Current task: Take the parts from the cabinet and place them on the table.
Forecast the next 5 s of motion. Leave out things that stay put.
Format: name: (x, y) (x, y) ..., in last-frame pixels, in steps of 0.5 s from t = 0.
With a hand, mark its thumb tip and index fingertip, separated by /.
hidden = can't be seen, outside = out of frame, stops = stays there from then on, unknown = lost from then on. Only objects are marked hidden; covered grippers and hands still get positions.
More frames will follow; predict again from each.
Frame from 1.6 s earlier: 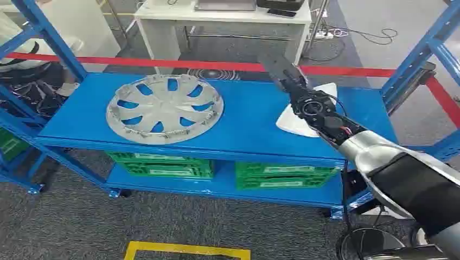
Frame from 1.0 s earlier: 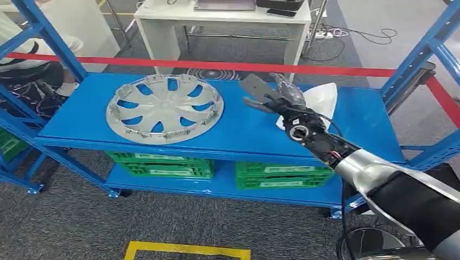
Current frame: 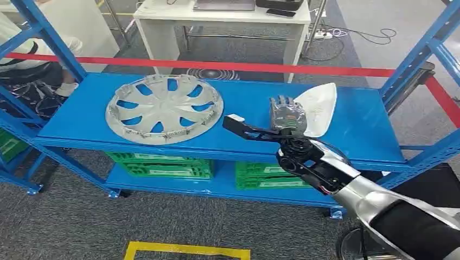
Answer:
right robot hand: (248, 129)/(272, 99) (258, 130)/(282, 102) (267, 131)/(293, 105) (272, 134)/(296, 103) (276, 134)/(299, 105) (274, 132)/(294, 103) (274, 133)/(291, 105) (276, 134)/(290, 111) (279, 133)/(289, 117) (281, 133)/(287, 122) (281, 131)/(286, 120)

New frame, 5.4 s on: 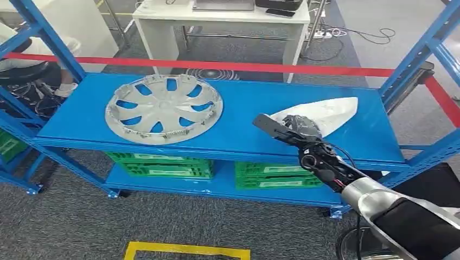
white side-mirror cover: (314, 118) (315, 118) (290, 78) (236, 81) (145, 124) (75, 168) (59, 179) (54, 182) stops
right robot hand: (280, 130)/(285, 119) (280, 129)/(285, 117) (263, 99)/(264, 87) (224, 96)/(230, 83) (165, 137)/(165, 117) (113, 180)/(108, 156) (96, 191)/(90, 167) (88, 194)/(81, 171) (84, 195)/(77, 173) stops

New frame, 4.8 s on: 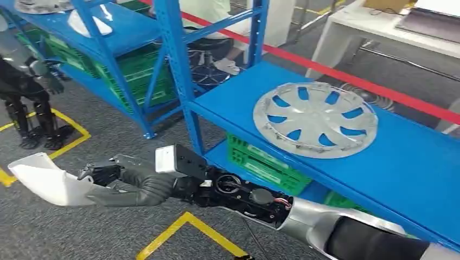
white side-mirror cover: (58, 182) (54, 183) (50, 184) (48, 184) (48, 184) (47, 183) (49, 183) (53, 181) (53, 184) stops
right robot hand: (86, 195)/(79, 174) (83, 196)/(76, 175) (79, 197)/(72, 176) (76, 198)/(68, 177) (78, 197)/(70, 176) (75, 197)/(68, 175) (79, 198)/(71, 176) (82, 195)/(74, 174) (83, 198)/(75, 176) (86, 198)/(78, 176) (89, 198)/(81, 177)

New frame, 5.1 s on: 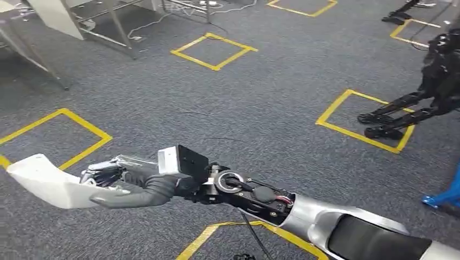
white side-mirror cover: (57, 185) (55, 185) (52, 186) (55, 186) (52, 189) (49, 193) (50, 193) (46, 198) (45, 199) (41, 200) (45, 198)
right robot hand: (90, 198)/(81, 177) (88, 199)/(79, 177) (86, 200)/(78, 177) (86, 200)/(78, 177) (82, 203)/(75, 180) (81, 206)/(72, 183) (81, 206)/(72, 185) (78, 211)/(68, 189) (78, 211)/(67, 190) (74, 212)/(64, 190) (79, 210)/(69, 188)

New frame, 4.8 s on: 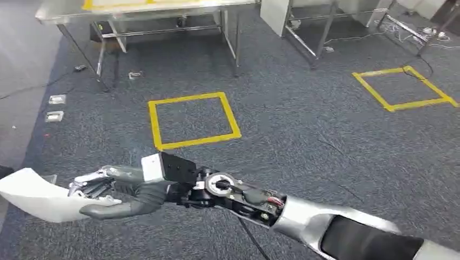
white side-mirror cover: (45, 198) (44, 198) (43, 198) (43, 197) (49, 195) (46, 196) (54, 191) (51, 190) (58, 188) (68, 185) (74, 185)
right robot hand: (80, 210)/(70, 188) (78, 209)/(68, 188) (76, 209)/(66, 188) (75, 208)/(66, 188) (79, 207)/(69, 186) (76, 208)/(67, 187) (81, 204)/(73, 183) (78, 203)/(70, 183) (84, 201)/(76, 180) (92, 198)/(85, 178) (98, 199)/(92, 179)

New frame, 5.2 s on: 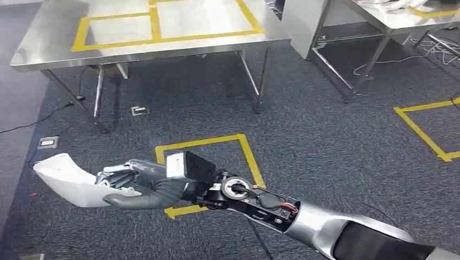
right robot hand: (103, 198)/(96, 178) (101, 197)/(94, 178) (106, 196)/(99, 177) (96, 195)/(88, 176) (102, 192)/(96, 172) (97, 195)/(90, 175) (101, 193)/(94, 173) (97, 195)/(90, 176) (101, 191)/(95, 172) (93, 194)/(87, 175) (103, 192)/(97, 172)

